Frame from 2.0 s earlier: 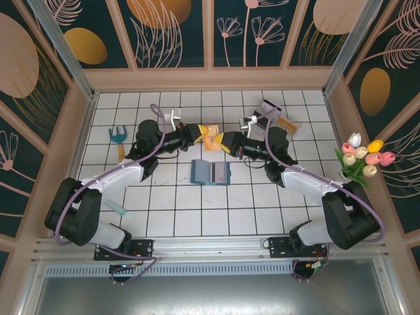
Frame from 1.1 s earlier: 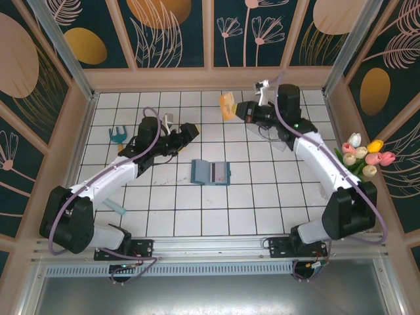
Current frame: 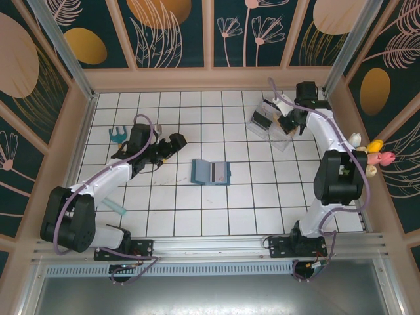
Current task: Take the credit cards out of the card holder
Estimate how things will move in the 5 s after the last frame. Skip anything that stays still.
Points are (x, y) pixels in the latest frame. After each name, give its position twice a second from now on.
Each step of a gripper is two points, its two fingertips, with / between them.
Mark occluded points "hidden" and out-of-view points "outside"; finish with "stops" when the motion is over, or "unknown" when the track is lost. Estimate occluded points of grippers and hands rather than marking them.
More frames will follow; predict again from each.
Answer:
robot's left gripper: (172, 153)/(186, 142) (173, 154)/(186, 142) (173, 156)/(187, 144) (174, 156)/(187, 145) (175, 157)/(188, 145) (175, 159)/(188, 147) (176, 159)/(188, 147) (184, 159)/(196, 151) (207, 167)/(212, 164) (210, 168)/(213, 166) (210, 172)/(212, 171)
robot's right gripper: (282, 120)/(282, 120) (285, 122)/(286, 122) (286, 122)/(286, 122) (289, 121)/(289, 121) (287, 123)/(287, 122) (286, 123)/(287, 122) (286, 123)/(289, 119) (268, 114)/(274, 112) (227, 150)/(235, 152) (220, 168)/(222, 169) (220, 171)/(222, 172)

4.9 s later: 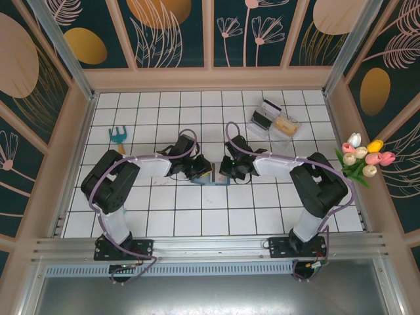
white card with black stripe: (217, 173) (217, 173) (216, 173) (213, 173) (210, 173) (205, 172) (200, 162) (206, 143) (219, 126) (232, 108) (250, 104)
robot's left gripper: (210, 171)/(212, 170) (210, 173)/(213, 172) (209, 174)/(211, 173) (209, 174)/(209, 173) (206, 173)/(207, 173) (199, 174)/(199, 173) (191, 170)/(192, 170) (202, 136)/(202, 136) (207, 127)/(207, 127) (196, 128)/(203, 122) (172, 141)/(187, 129)
robot's right gripper: (220, 171)/(222, 171) (221, 171)/(222, 172) (219, 171)/(221, 172) (219, 171)/(220, 172) (219, 171)/(220, 171) (218, 171)/(220, 171) (210, 158)/(216, 160) (217, 136)/(221, 140) (217, 125)/(217, 127) (233, 112)/(233, 112) (261, 90)/(261, 90)

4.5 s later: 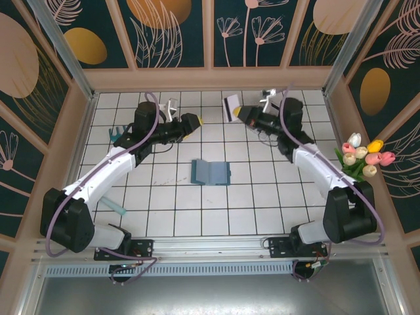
white card with black stripe: (232, 108) (250, 104) (268, 99) (273, 99) (271, 102) (270, 104) stops
robot's left gripper: (195, 128)/(203, 122) (172, 141)/(187, 130) (169, 145)/(185, 134) (170, 146)/(186, 135) (171, 147)/(187, 136) (173, 147)/(188, 137) (174, 148)/(189, 138) (173, 150)/(189, 140) (180, 159)/(194, 151) (197, 165)/(205, 161) (196, 171)/(203, 168)
robot's right gripper: (234, 111)/(234, 111) (261, 90)/(261, 90) (277, 100)/(277, 99) (276, 100)/(276, 100) (276, 102)/(276, 102) (274, 104)/(275, 104) (273, 106)/(275, 104) (277, 91)/(285, 85) (243, 113)/(251, 113) (222, 162)/(226, 163) (218, 166)/(223, 168)

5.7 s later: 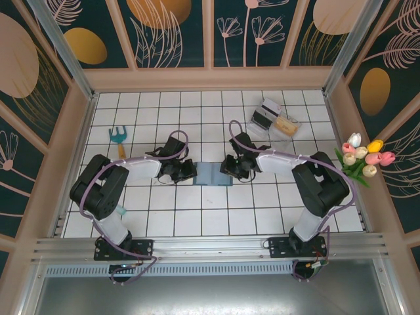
robot's left gripper: (195, 175)/(196, 174) (195, 175)/(196, 174) (195, 175)/(197, 174) (195, 175)/(196, 175) (195, 175)/(196, 175) (195, 171)/(197, 170) (169, 144)/(185, 140) (116, 146)/(141, 136) (99, 154)/(121, 141) (103, 152)/(126, 142) (109, 147)/(132, 141)
robot's right gripper: (221, 170)/(227, 172) (223, 173)/(229, 175) (222, 176)/(228, 178) (214, 173)/(216, 173) (207, 169)/(211, 170) (206, 166)/(208, 166) (224, 137)/(235, 138) (265, 137)/(285, 139) (294, 155)/(317, 163) (291, 146)/(314, 152) (286, 142)/(309, 146)

